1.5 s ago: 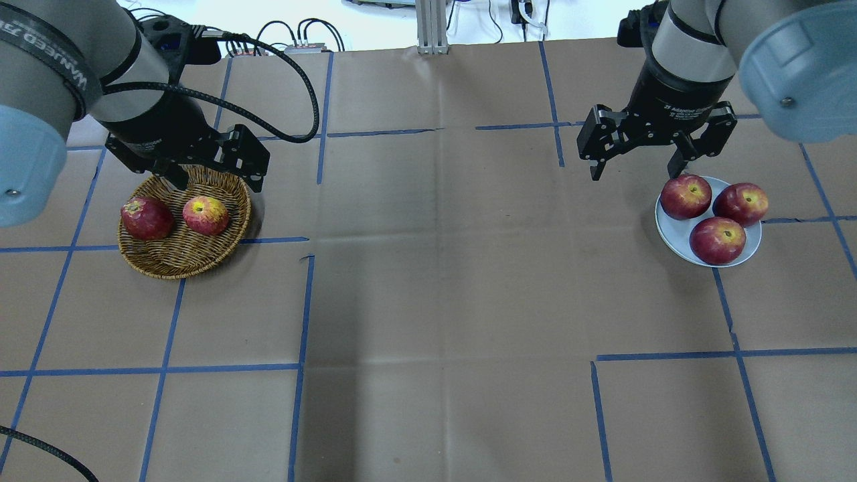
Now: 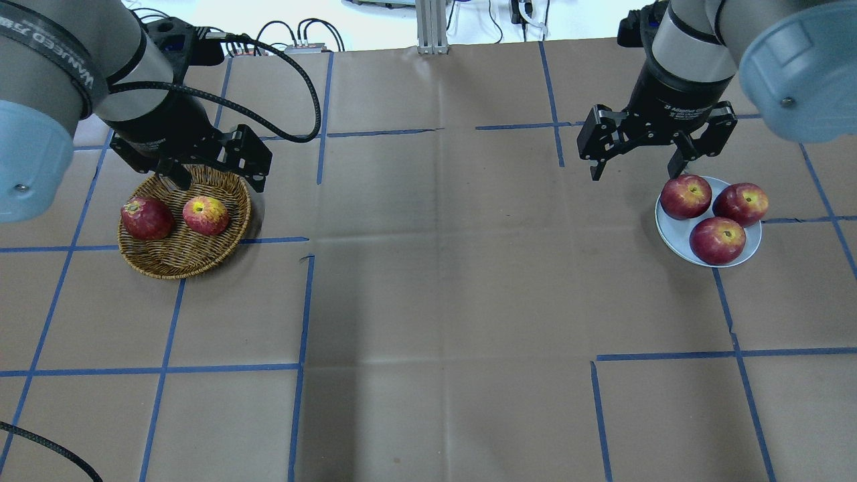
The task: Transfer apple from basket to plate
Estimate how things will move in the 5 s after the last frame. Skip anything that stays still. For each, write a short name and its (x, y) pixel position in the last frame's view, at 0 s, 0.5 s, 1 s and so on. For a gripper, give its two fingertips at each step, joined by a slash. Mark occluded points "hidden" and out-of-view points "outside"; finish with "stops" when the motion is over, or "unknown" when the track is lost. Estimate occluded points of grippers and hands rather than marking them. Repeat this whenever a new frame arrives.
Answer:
red-yellow apple: (205, 216) (205, 216) (205, 216) (205, 216) (205, 216) (205, 216) (205, 216) (204, 215) (203, 212) (219, 187) (325, 180)
robot's left gripper: (191, 184)/(259, 186) (200, 183)/(265, 185) (201, 187)/(265, 190) (186, 186)/(243, 193) (168, 180)/(216, 187) (177, 188)/(220, 198) (186, 201)/(226, 212) (190, 211)/(229, 221) (193, 212)/(220, 219) (200, 185)/(228, 190) (312, 182)/(344, 182)

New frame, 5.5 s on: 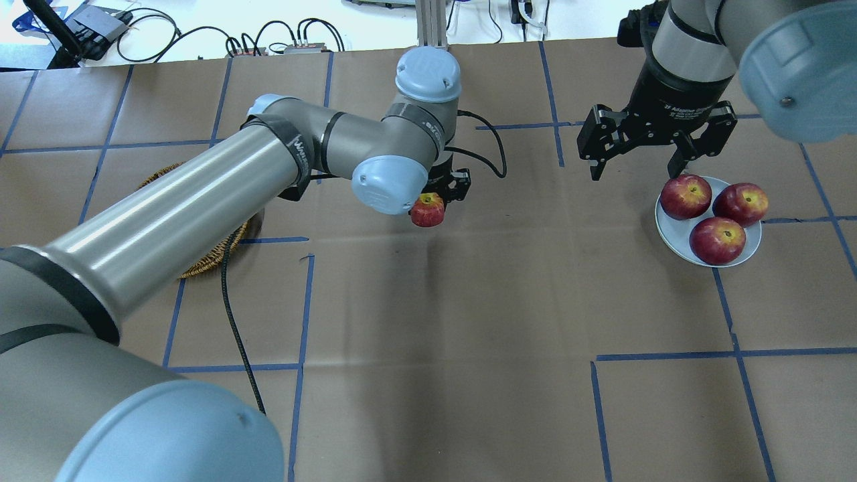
red-yellow apple: (427, 209) (438, 222) stops
robot's left gripper: (408, 210)/(437, 208) (423, 226)/(451, 224) (422, 226)/(460, 223) (412, 192)/(462, 188) (321, 156)/(381, 159) (226, 188)/(291, 195) (210, 204)/(274, 211) (210, 187)/(276, 195) stops
robot's right gripper: (597, 174)/(668, 173) (597, 174)/(668, 173) (597, 174)/(668, 173) (597, 174)/(668, 173) (597, 174)/(668, 173) (598, 167)/(669, 166) (558, 152)/(627, 152) (447, 163)/(506, 167) (415, 185)/(466, 189) (417, 206)/(464, 210) (420, 220)/(463, 223)

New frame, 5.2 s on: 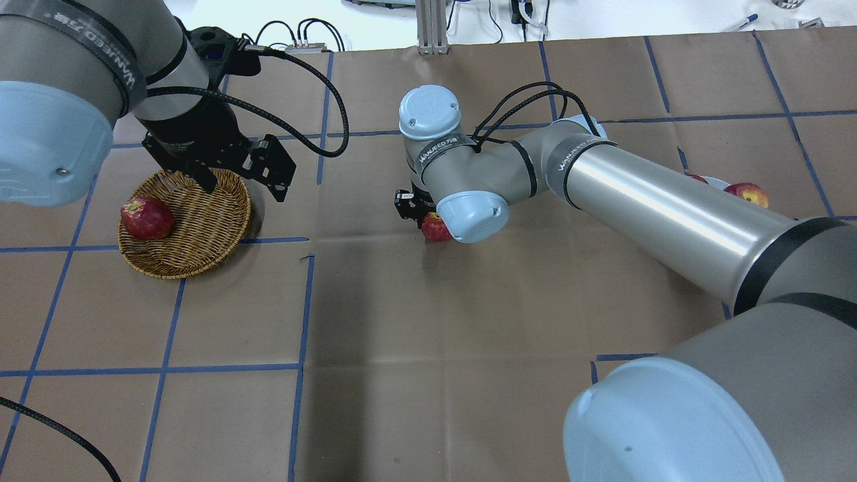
red-yellow apple: (438, 222) (486, 184) (538, 149) (627, 158) (717, 167) (746, 176) (739, 185) (731, 194) stops
robot's right gripper: (425, 222)/(458, 224) (433, 193)/(461, 195) (524, 148)/(558, 147) (676, 143)/(711, 140) (733, 163)/(766, 160) (722, 183)/(752, 180) (717, 190)/(747, 187) (713, 184)/(762, 180) (714, 151)/(770, 145) (671, 140)/(736, 135) (603, 164)/(673, 158)

